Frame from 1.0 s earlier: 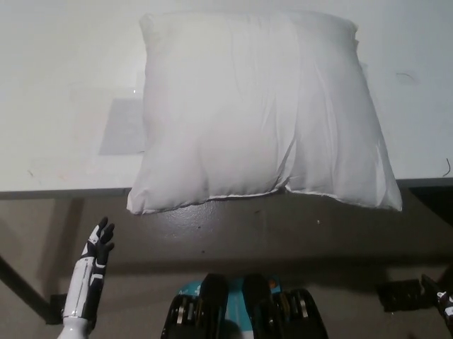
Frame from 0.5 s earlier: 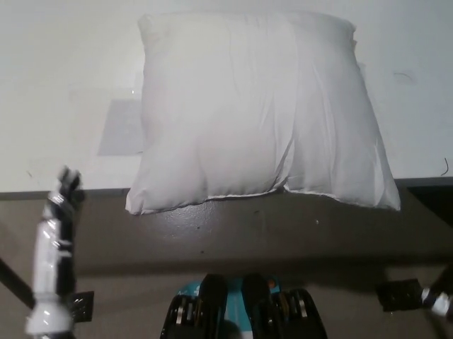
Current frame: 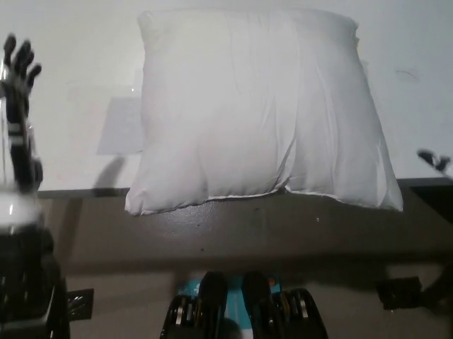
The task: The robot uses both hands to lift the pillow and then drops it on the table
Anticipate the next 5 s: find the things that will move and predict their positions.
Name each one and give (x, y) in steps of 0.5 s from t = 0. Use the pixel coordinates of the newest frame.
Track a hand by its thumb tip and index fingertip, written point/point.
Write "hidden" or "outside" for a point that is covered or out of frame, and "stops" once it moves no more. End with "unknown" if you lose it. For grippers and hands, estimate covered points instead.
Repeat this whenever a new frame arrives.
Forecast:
white pillow: (257, 107) (259, 105) (258, 101) (258, 97) (262, 96) (255, 97) (251, 95) (260, 60) (277, 0) (277, 0) (271, 25)
left hand: (8, 44)/(11, 35) (76, 70)/(76, 57) (109, 94)/(106, 93) (153, 92)/(146, 97) (168, 88)/(161, 96) (168, 88)/(163, 97) (163, 89)/(161, 97) (177, 47)/(173, 60) (171, 0)/(168, 0) (165, 0)/(164, 0) (168, 23)/(166, 26)
right hand: (418, 153)/(452, 85) (343, 119)/(394, 48) (334, 101)/(382, 52) (333, 94)/(373, 74) (337, 93)/(372, 81) (323, 97)/(356, 85) (315, 100)/(348, 84) (335, 85)/(361, 66) (371, 0)/(401, 0) (379, 0)/(409, 0) (361, 30)/(389, 24)

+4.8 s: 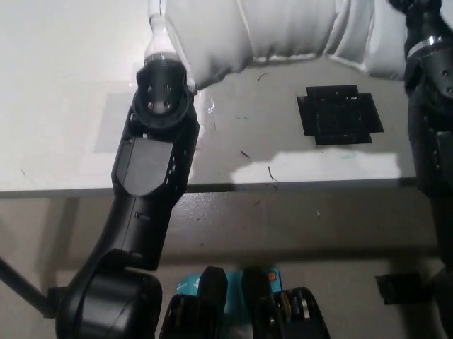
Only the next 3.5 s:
white pillow: (276, 0) (263, 64) (256, 95) (258, 98) (263, 100) (261, 101) stops
left hand: (166, 0)/(165, 0) (171, 57)/(168, 65) (172, 87)/(167, 97) (122, 94)/(123, 101) (46, 130)/(57, 125) (45, 210)/(55, 191) (75, 259)/(85, 237) (81, 256)/(91, 234)
right hand: (374, 0)/(403, 0) (340, 75)/(368, 59) (323, 108)/(352, 88) (368, 117)/(396, 89) (428, 129)/(452, 88) outside (404, 336)/(443, 268) (384, 333)/(427, 269)

